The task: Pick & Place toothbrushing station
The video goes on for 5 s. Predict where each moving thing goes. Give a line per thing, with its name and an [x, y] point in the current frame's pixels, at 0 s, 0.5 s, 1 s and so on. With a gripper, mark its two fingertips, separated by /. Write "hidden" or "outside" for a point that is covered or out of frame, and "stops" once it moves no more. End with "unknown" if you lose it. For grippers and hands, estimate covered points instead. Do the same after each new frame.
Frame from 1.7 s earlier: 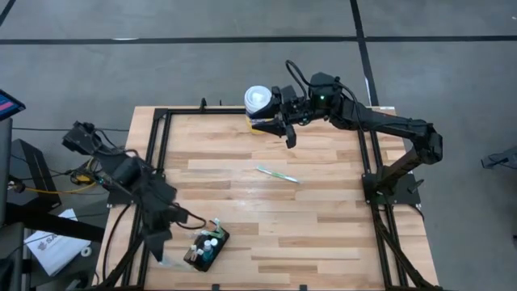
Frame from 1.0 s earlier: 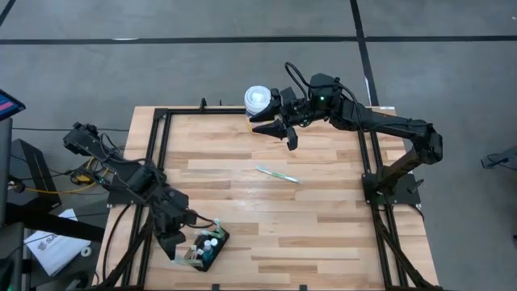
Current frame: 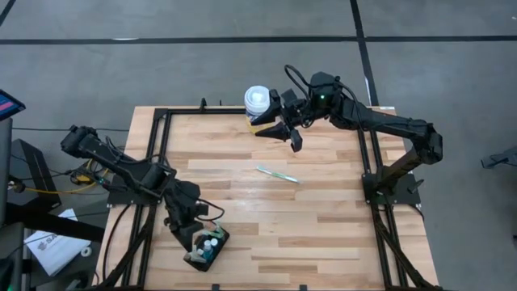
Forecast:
green and white toothbrush: [278, 175] [278, 175] [278, 175] [278, 175] [278, 175] [278, 175] [278, 173] [279, 170] [279, 167] [282, 159] [238, 154]
robot's left gripper: [190, 252]/[190, 252] [195, 252]/[197, 254] [213, 237]/[213, 237] [237, 135]/[237, 138] [249, 147]/[248, 155] [253, 152]/[251, 160] [261, 161]/[257, 169] [261, 164]/[258, 171] [261, 166]/[258, 173] [263, 161]/[263, 161] [220, 162]/[220, 163]
robot's right gripper: [255, 134]/[252, 125] [255, 134]/[252, 125] [257, 126]/[253, 117] [264, 100]/[260, 91] [267, 97]/[264, 89] [267, 101]/[264, 94] [267, 101]/[264, 94] [267, 102]/[264, 94] [267, 103]/[264, 95] [267, 103]/[264, 95] [266, 107]/[262, 99]

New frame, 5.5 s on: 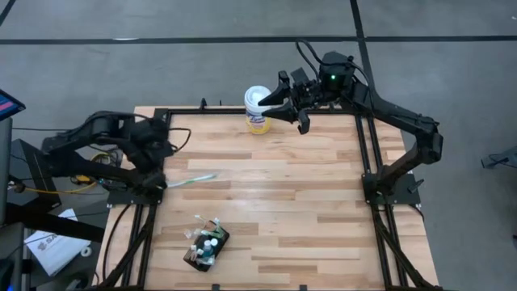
green and white toothbrush: [190, 181] [172, 203] [153, 226] [155, 246] [176, 250] [176, 256] [181, 260] [187, 262] stops
robot's left gripper: [167, 187]/[167, 187] [144, 210]/[144, 210] [107, 224]/[107, 225] [137, 239]/[137, 239] [162, 247]/[162, 247] [159, 251]/[160, 252] [168, 258]/[169, 258] [175, 260]/[175, 261] stops
robot's right gripper: [262, 113]/[259, 105] [261, 116]/[258, 107] [262, 116]/[258, 107] [262, 117]/[259, 107] [265, 121]/[260, 111] [265, 122]/[260, 113] [266, 123]/[261, 114] [266, 124]/[261, 115] [267, 126]/[262, 117] stops

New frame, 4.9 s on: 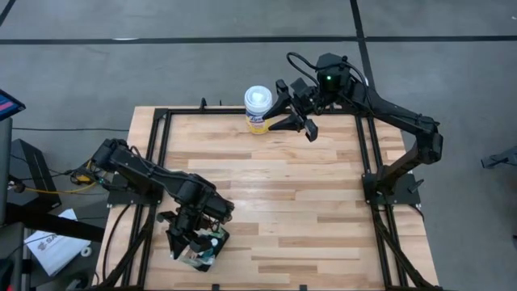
green and white toothbrush: [188, 260] [189, 260] [196, 263] [199, 262] stops
robot's left gripper: [173, 258]/[174, 258] [174, 257]/[177, 260] [177, 260]/[183, 266] [187, 252]/[192, 256] [202, 227]/[205, 229] [168, 119]/[165, 124] [95, 94]/[91, 98] [61, 129]/[57, 134] [59, 139]/[55, 145] [85, 148]/[83, 154] [146, 157]/[145, 162]
robot's right gripper: [269, 129]/[263, 120] [269, 129]/[263, 120] [268, 127]/[263, 118] [268, 126]/[263, 117] [270, 109]/[264, 99] [315, 69]/[310, 59] [410, 81]/[405, 69] [438, 150]/[434, 136] [416, 157]/[416, 146] [355, 152]/[354, 142] [338, 157]/[338, 148]

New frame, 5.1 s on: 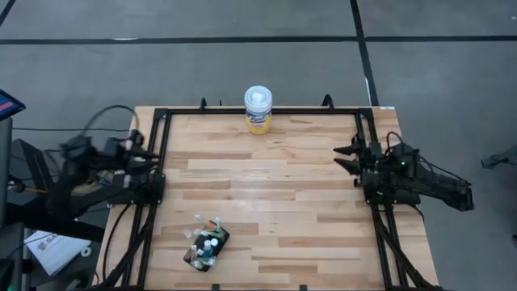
robot's left gripper: [160, 157]/[159, 162] [197, 157]/[197, 161] [203, 151]/[204, 155] [203, 153]/[204, 157] [205, 160]/[205, 165] [211, 163]/[211, 167] stops
robot's right gripper: [334, 158]/[334, 150] [325, 163]/[326, 155] [324, 164]/[324, 156] [324, 168]/[323, 161] [328, 186]/[325, 178] [328, 191]/[325, 183] stops

